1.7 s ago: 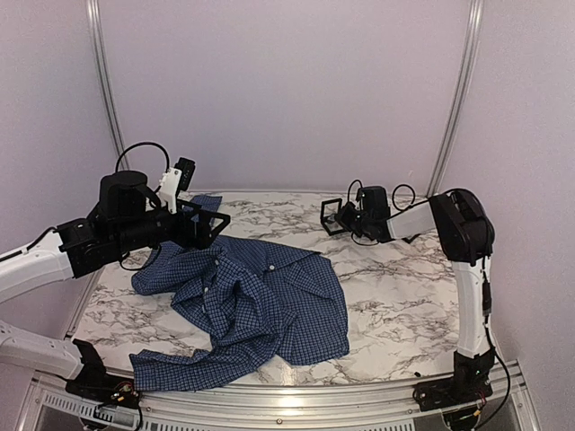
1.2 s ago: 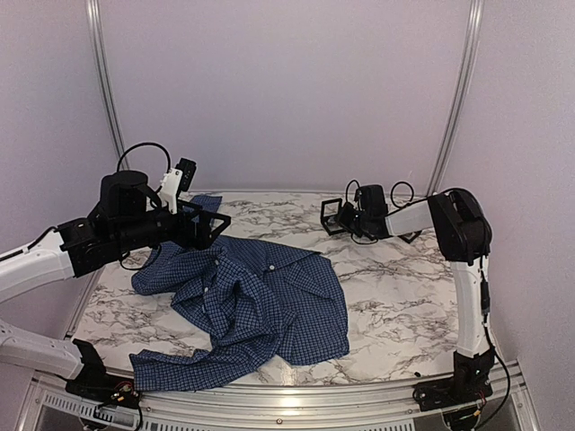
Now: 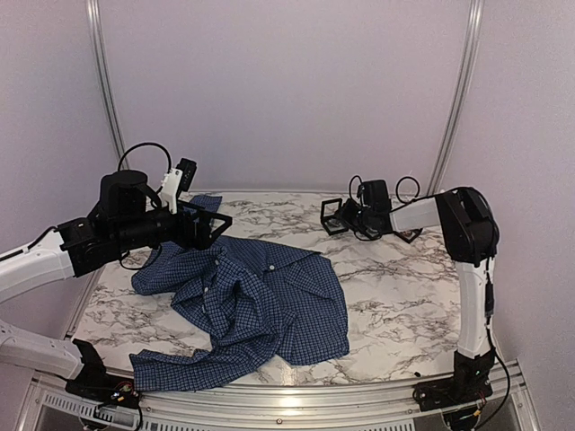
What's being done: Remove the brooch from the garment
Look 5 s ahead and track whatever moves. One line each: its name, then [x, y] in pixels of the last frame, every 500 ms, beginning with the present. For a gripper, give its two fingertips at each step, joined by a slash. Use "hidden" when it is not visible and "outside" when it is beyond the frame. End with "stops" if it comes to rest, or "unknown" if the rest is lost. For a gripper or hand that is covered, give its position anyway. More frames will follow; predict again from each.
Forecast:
blue checked shirt: [244, 300] [244, 300] [244, 300] [245, 301] [247, 302] [249, 303] [254, 306] [256, 306] [256, 306] [256, 306] [252, 304]
left gripper: [233, 218]/[231, 222] [206, 223]/[203, 229] [178, 228]/[175, 236] [167, 237]/[164, 245] [167, 246]/[164, 252] [167, 255]/[164, 260] [183, 266]/[179, 270] [190, 291]/[186, 296] [192, 302]/[188, 308] [190, 299]/[187, 305] [174, 282]/[171, 287]
right gripper: [336, 213]/[340, 218] [322, 219]/[326, 225] [308, 225]/[313, 231] [308, 241]/[312, 247] [314, 258]/[317, 264] [320, 275]/[322, 281] [334, 283]/[336, 289] [340, 285]/[343, 291] stops

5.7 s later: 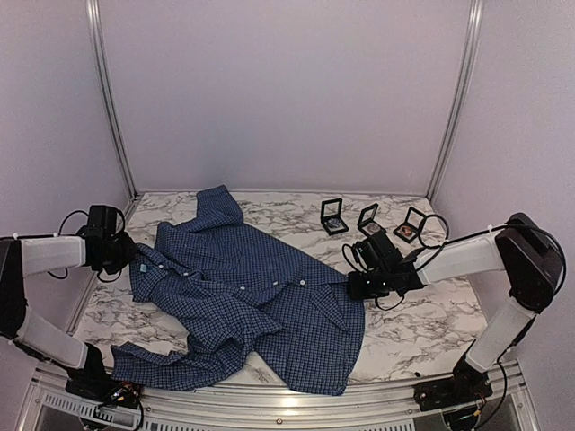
left gripper: [137, 249]/[135, 254] [137, 229]/[134, 234] [136, 208]/[134, 214] [166, 200]/[163, 206] [198, 193]/[196, 199] [222, 202]/[216, 208] [225, 199]/[221, 205] [239, 180]/[235, 185] [216, 201]/[212, 207] [187, 229]/[184, 236] [163, 261]/[157, 268]
right gripper: [348, 285]/[350, 292] [341, 275]/[345, 284] [335, 266]/[340, 275] [334, 261]/[339, 270] [333, 256]/[339, 265] [333, 256]/[338, 265] [332, 257]/[337, 266] [330, 258]/[336, 267] [327, 267]/[333, 277] [323, 277]/[329, 287] [323, 291]/[329, 299]

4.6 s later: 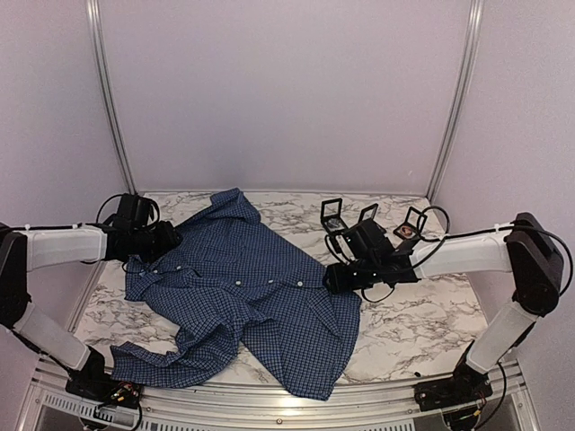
blue checked shirt: [238, 294] [237, 294] [233, 287] [228, 278] [226, 275] stops
left gripper: [181, 237]/[177, 244] [159, 265]/[153, 272] [152, 256]/[146, 262] [148, 237]/[144, 243] [141, 210]/[137, 217] [134, 196]/[131, 202] [134, 191]/[132, 197] [136, 192]/[134, 197] [140, 205]/[137, 211] [149, 242]/[144, 250] [151, 266]/[144, 278]
right gripper: [323, 280]/[329, 290] [323, 293]/[329, 301] [305, 286]/[312, 295] [282, 274]/[290, 284] [222, 299]/[236, 310] [164, 342]/[182, 354] [143, 362]/[165, 371] [149, 365]/[163, 371] [159, 325]/[165, 331] [182, 290]/[185, 293] [178, 303]/[181, 307]

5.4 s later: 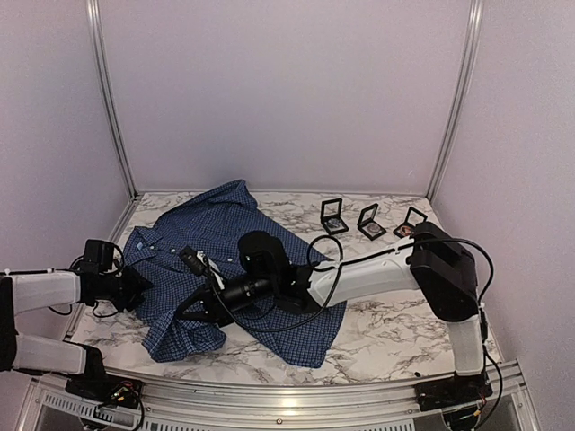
blue checked shirt: [228, 275] [226, 278] [225, 280] [225, 282] [224, 284] [221, 285] [222, 290] stops
left gripper: [153, 284]/[144, 299] [132, 281]/[125, 292] [128, 280]/[122, 292] [137, 282]/[128, 300] [141, 284]/[131, 306] [125, 282]/[115, 303] [117, 265]/[112, 276] [154, 249]/[148, 256] [187, 255]/[176, 264] [178, 265]/[167, 273] [174, 266]/[163, 273]
right gripper: [175, 313]/[178, 317] [211, 325]/[214, 328] [237, 328]/[243, 334] [260, 327]/[269, 336] [279, 328]/[292, 339] [287, 331]/[300, 342] [306, 299]/[315, 310] [307, 263]/[315, 274] [294, 245]/[302, 256] [292, 249]/[299, 258] [285, 251]/[289, 257]

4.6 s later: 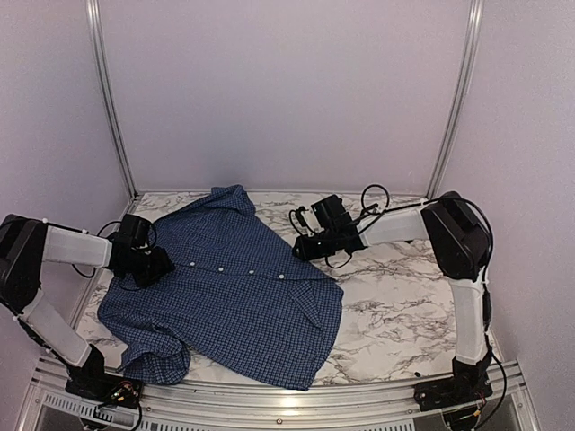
blue checked shirt: [218, 293] [217, 291] [204, 296] [203, 297] [202, 297] [202, 297] [202, 297] [205, 296] [216, 291] [220, 288] [221, 288]
left gripper: [175, 267]/[164, 274] [173, 266]/[163, 273] [173, 265]/[162, 272] [172, 266]/[161, 273] [172, 267]/[161, 274] [172, 267]/[161, 274] [171, 267]/[160, 275] [167, 267]/[156, 274] [159, 270]/[148, 277] [156, 272]/[145, 279] [153, 271]/[143, 278]
right gripper: [293, 251]/[299, 259] [281, 251]/[285, 257] [222, 300]/[227, 305] [233, 281]/[241, 289] [243, 268]/[254, 278] [247, 285]/[258, 292] [247, 279]/[254, 285] [266, 269]/[271, 276] [305, 245]/[309, 252] [323, 241]/[327, 247] [318, 249]/[323, 257]

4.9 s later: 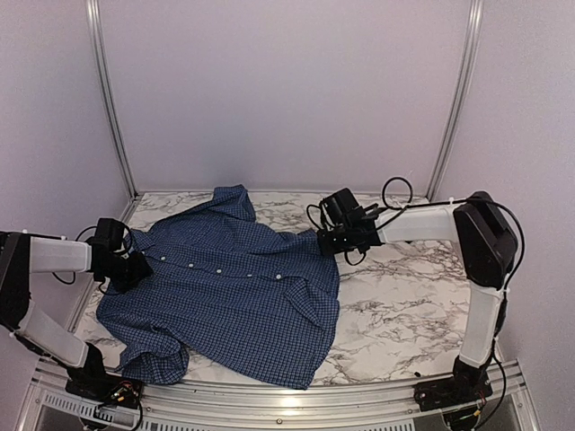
small black display box: hidden [333, 217] hidden hidden hidden [333, 217] [333, 217] [333, 217] [335, 209] [336, 205] hidden
right gripper: [319, 245]/[323, 253] [310, 270]/[316, 278] [306, 227]/[313, 238] [312, 234]/[319, 242] [315, 238]/[320, 245] [323, 237]/[327, 243] [324, 241]/[328, 247] [330, 236]/[333, 242] [334, 224]/[337, 229] [332, 219]/[337, 225] [315, 211]/[321, 220]

